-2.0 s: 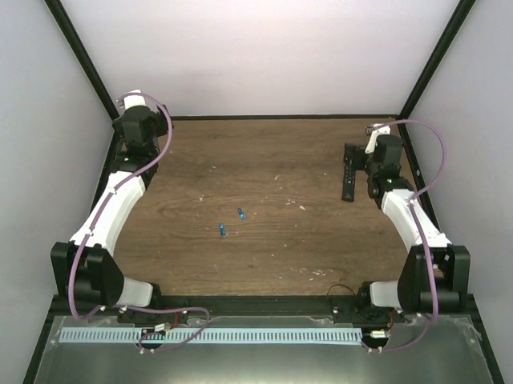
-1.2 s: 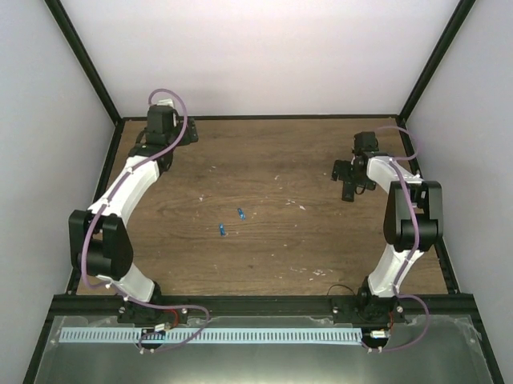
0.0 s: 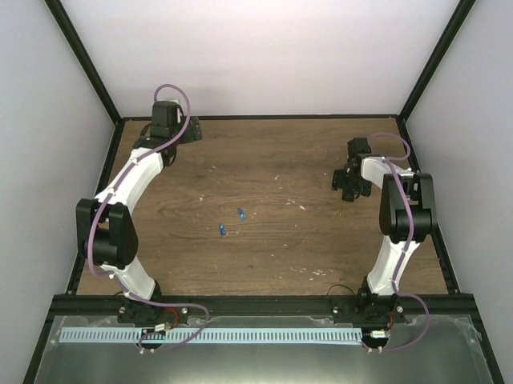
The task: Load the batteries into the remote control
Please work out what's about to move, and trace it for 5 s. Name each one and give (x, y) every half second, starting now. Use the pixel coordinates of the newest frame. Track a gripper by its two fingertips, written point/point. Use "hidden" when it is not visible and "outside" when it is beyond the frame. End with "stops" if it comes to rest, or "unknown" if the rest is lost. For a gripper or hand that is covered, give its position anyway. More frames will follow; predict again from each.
black remote control: (350, 174) (347, 174) (345, 173) (332, 172) (285, 166) (254, 161) (250, 158) (246, 157) (245, 159) (247, 159) (250, 155)
robot's left gripper: (169, 129)/(197, 124) (171, 128)/(198, 124) (178, 129)/(205, 125) (193, 134)/(216, 128) (209, 144)/(227, 135) (230, 151)/(245, 143) (237, 153)/(247, 149) (243, 152)/(246, 151) (243, 151)/(245, 150) (241, 152)/(243, 152) (249, 147)/(249, 147)
robot's right gripper: (336, 187)/(359, 191) (338, 188)/(353, 190) (340, 188)/(350, 189) (328, 187)/(337, 187) (274, 170)/(281, 168) (256, 170)/(263, 167) (250, 169)/(256, 167) (248, 168)/(255, 165) (246, 172)/(259, 166) (263, 166)/(270, 162) (262, 172)/(263, 170)

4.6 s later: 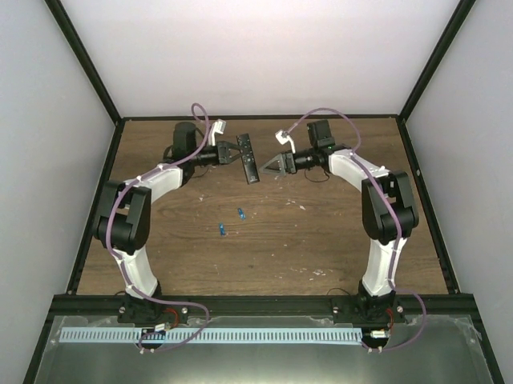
black remote control: (248, 158) (251, 155) (254, 154) (254, 155) (255, 157) (257, 164) (261, 164) (260, 161) (254, 162) (250, 164) (248, 160)
robot's left gripper: (245, 151)/(246, 151) (251, 147)/(251, 147) (252, 147)/(253, 147) (252, 147)/(253, 147) (250, 146)/(253, 146) (217, 137)/(226, 128) (214, 154)/(222, 138) (224, 164)/(229, 147) (226, 161)/(230, 145) (230, 157)/(232, 148) (231, 157)/(233, 150)
robot's right gripper: (261, 169)/(265, 166) (260, 171)/(261, 168) (255, 171)/(255, 169) (255, 171)/(255, 171) (255, 172)/(255, 171) (263, 178)/(265, 177) (270, 175)/(271, 173) (266, 159)/(268, 157) (262, 161)/(263, 158) stops

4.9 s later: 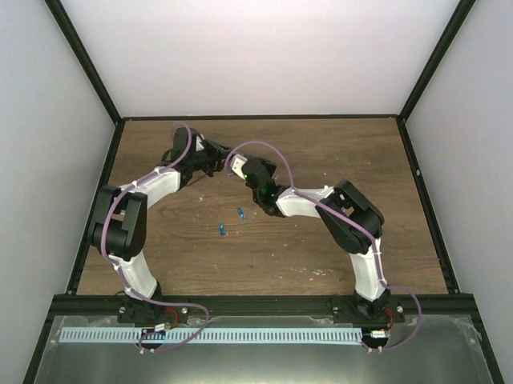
black remote control: (248, 160) (248, 160) (246, 158) (240, 153) (240, 158) (244, 168) (244, 166) (244, 163) (243, 162) (240, 160) (230, 153)
black battery cover: hidden hidden hidden (251, 157) (253, 165) (255, 177) (255, 175) (255, 172) (254, 171) (252, 172) (246, 188)
robot's left gripper: (231, 157)/(233, 150) (230, 155)/(232, 151) (230, 153)/(231, 150) (224, 148)/(226, 146) (228, 148)/(229, 147) (231, 156)/(232, 156) (232, 155)/(233, 154) (231, 152)/(232, 152) (229, 150)/(230, 150) (226, 150)/(226, 149) (210, 141)/(211, 140)
robot's right gripper: (258, 160)/(259, 158) (259, 161)/(260, 159) (256, 165)/(261, 155) (249, 163)/(267, 139) (254, 183)/(268, 156) (253, 185)/(263, 162) (255, 186)/(259, 173) (256, 183)/(260, 173) (257, 181)/(261, 171) (255, 180)/(259, 169) (267, 197)/(270, 187)

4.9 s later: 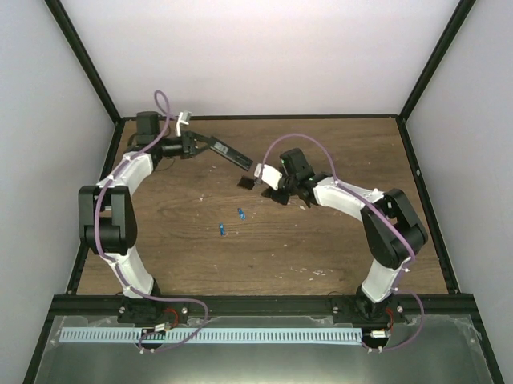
black remote control: (231, 154) (226, 150) (216, 149) (213, 151) stops
black battery cover: (247, 182) (240, 224) (238, 233) (238, 233) (237, 233) (237, 231) (236, 229) stops
robot's left gripper: (214, 143)/(215, 143) (208, 139)/(209, 139) (197, 141)/(198, 140) stops
robot's right gripper: (263, 192)/(267, 181) (271, 204)/(276, 190) (250, 217)/(255, 194) (243, 232)/(245, 211) (240, 243)/(240, 222) stops

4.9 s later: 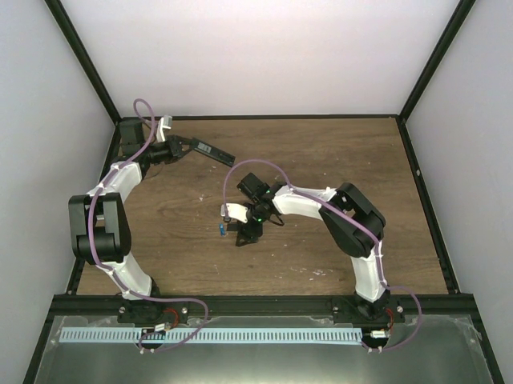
robot's right gripper: (238, 243)/(238, 224) (236, 239)/(237, 222) (236, 228)/(237, 222) (240, 224)/(240, 220) (250, 210)/(250, 209) (246, 220)/(248, 212) (242, 233)/(244, 225) stops

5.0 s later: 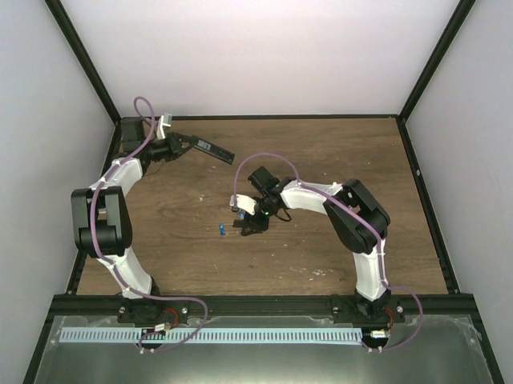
black battery cover: (242, 224) (243, 220) (243, 217) (249, 210) (264, 207) (291, 195) (297, 194) stops
blue battery: (240, 214) (240, 214) (239, 214) (241, 205) (245, 198) (247, 193) (248, 190) (248, 189) (248, 188) (248, 188) hidden
robot's right gripper: (243, 232)/(245, 221) (245, 227)/(247, 217) (246, 221)/(247, 216) (252, 214)/(252, 213) (268, 211)/(269, 210) (291, 200)/(292, 199) (295, 201)/(302, 196) (303, 199)/(314, 192) (276, 175)/(284, 166) (253, 180)/(259, 171) (244, 186)/(248, 176)

